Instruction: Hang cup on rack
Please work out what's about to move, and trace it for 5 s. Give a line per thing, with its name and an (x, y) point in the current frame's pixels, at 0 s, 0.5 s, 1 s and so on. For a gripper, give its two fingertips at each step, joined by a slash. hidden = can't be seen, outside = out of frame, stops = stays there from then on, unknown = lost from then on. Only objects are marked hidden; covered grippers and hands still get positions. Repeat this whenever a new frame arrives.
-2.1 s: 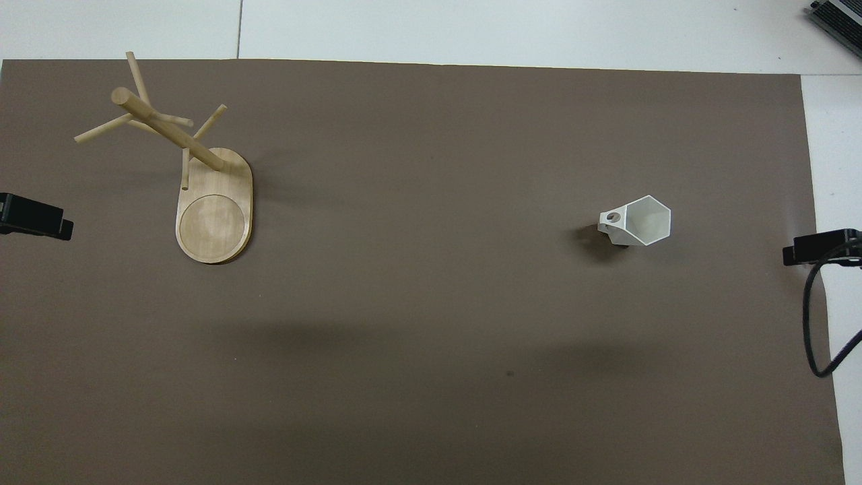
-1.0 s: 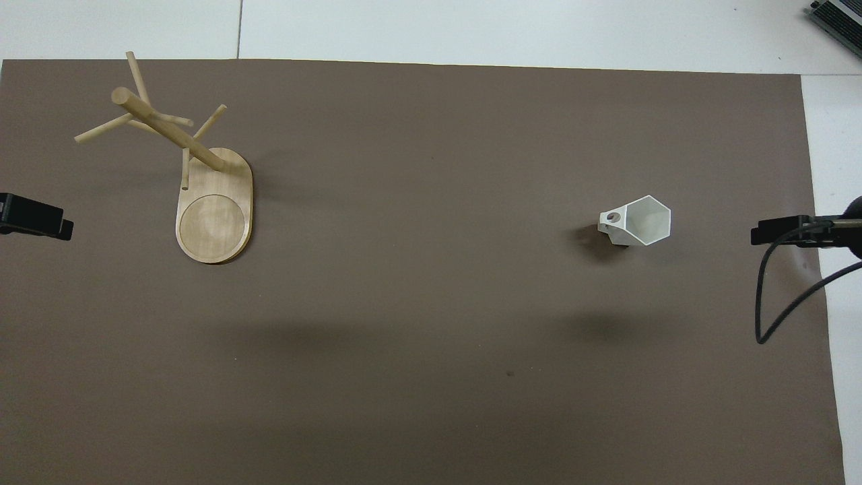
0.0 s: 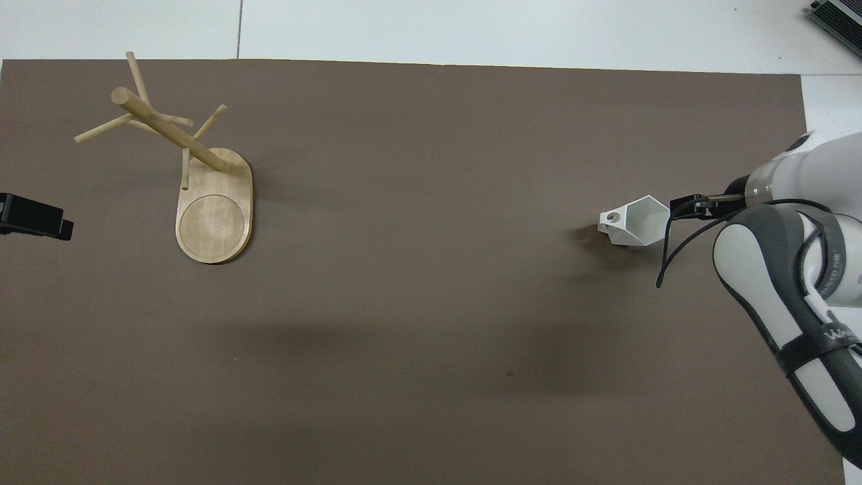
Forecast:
white hexagonal cup: (637, 221) (637, 221) (639, 221) (642, 222) (643, 221) (672, 204) (727, 211) (695, 237) (592, 234) (482, 217) (403, 190)
robot's left gripper: (62, 230)/outside (62, 230)/outside (62, 230)/outside (69, 231)/outside (63, 225)/outside (57, 231)/outside (52, 234)/outside (75, 223)/(4, 212) (104, 196)/(40, 193) (164, 151)/(111, 184) (223, 123)/(187, 185)
robot's right gripper: (725, 214)/(673, 213) (696, 221)/(648, 219) (684, 223)/(652, 222) (671, 223)/(659, 222) (668, 221)/(665, 220) (698, 203)/(696, 203) (764, 212)/(761, 212) (724, 237)/(722, 237) (619, 231)/(617, 231) (498, 225)/(496, 225) (413, 193)/(411, 192)

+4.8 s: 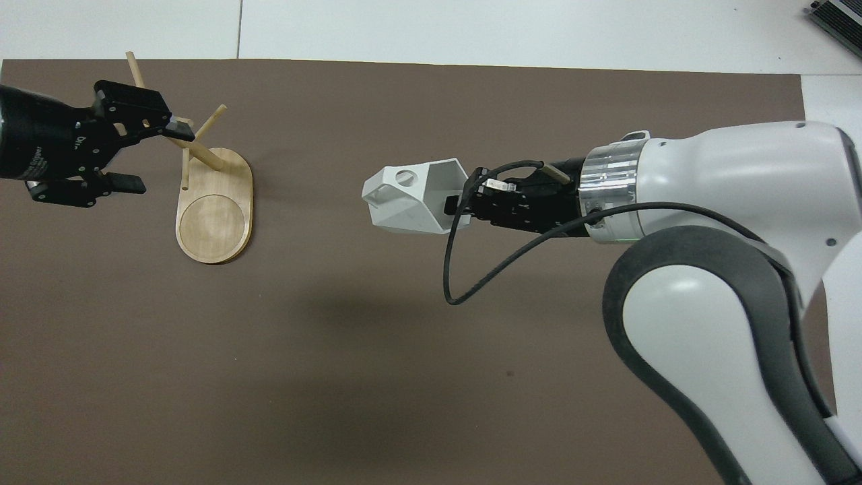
white hexagonal cup: (416, 197) (390, 183) (345, 193) (337, 194) (337, 193) (337, 193) (337, 193) (337, 194) (336, 197) stops
robot's left gripper: (184, 132)/(140, 182) (249, 123)/(219, 190) (287, 131)/(273, 200) (290, 134)/(286, 202) (291, 148)/(294, 212) (302, 168)/(306, 228) (307, 178)/(310, 238) (310, 180)/(308, 242) (315, 177)/(311, 240) (313, 183)/(310, 229) (304, 180)/(302, 228)
robot's right gripper: (448, 206)/(446, 205) (397, 191)/(395, 190) (379, 207)/(377, 206) (371, 207)/(369, 206) (373, 206)/(371, 205) (372, 206)/(370, 205) (371, 205)/(369, 204) (370, 206)/(368, 205) (370, 207)/(368, 205) (369, 210)/(367, 209) (381, 208)/(362, 197)

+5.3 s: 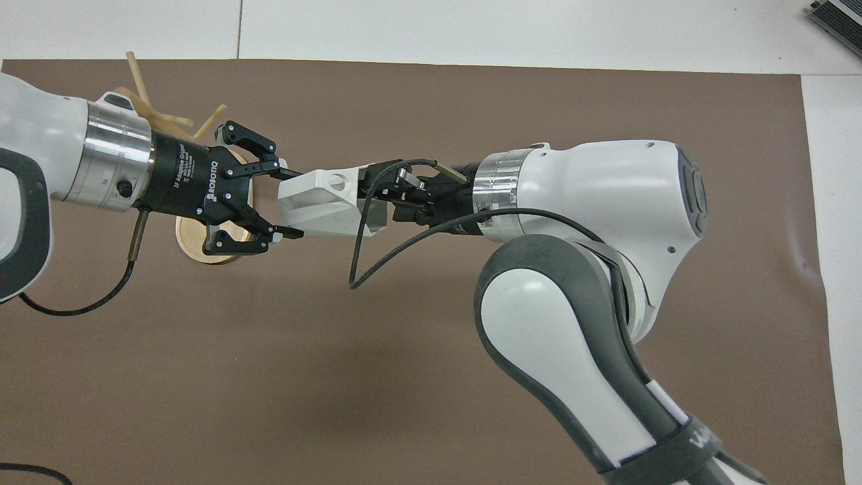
white hexagonal cup: (330, 201) (309, 185) (300, 157) (283, 125) (258, 123) (230, 125) (214, 125) (211, 128) (212, 131) (186, 132) (189, 132)
robot's left gripper: (294, 179)/(292, 228) (269, 165)/(274, 211) (263, 142)/(281, 180) (246, 131)/(273, 160) (232, 144)/(261, 164) (205, 152)/(235, 163) (188, 153)/(218, 162) (182, 155)/(212, 163) (172, 156)/(203, 162) (144, 155)/(175, 159) (130, 155)/(174, 162)
robot's right gripper: (398, 211)/(357, 186) (430, 194)/(385, 163) (583, 207)/(537, 178) (752, 208)/(683, 200) (829, 201)/(757, 204) (813, 220)/(743, 224) (811, 230)/(741, 234) (809, 234)/(739, 238) (835, 227)/(760, 231) (854, 249)/(775, 253) (860, 252)/(781, 256)

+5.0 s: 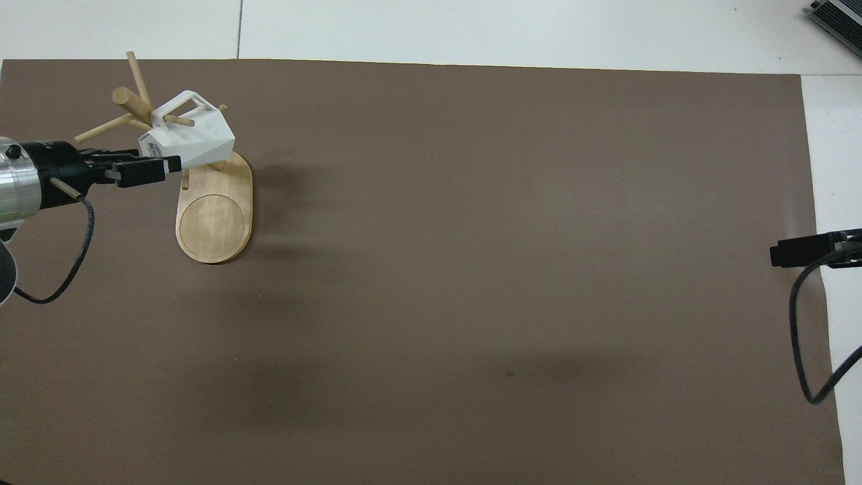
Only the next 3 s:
robot's left gripper: (133, 155)/(174, 161) (115, 162)/(164, 180) (134, 168)/(164, 226) (165, 195)/(135, 258) (149, 223)/(86, 255) (112, 217)/(37, 216) (89, 204)/(11, 197)
robot's right gripper: (859, 252)/(780, 256) (861, 253)/(782, 256) outside/(794, 255) outside/(792, 248) outside/(795, 249) stops

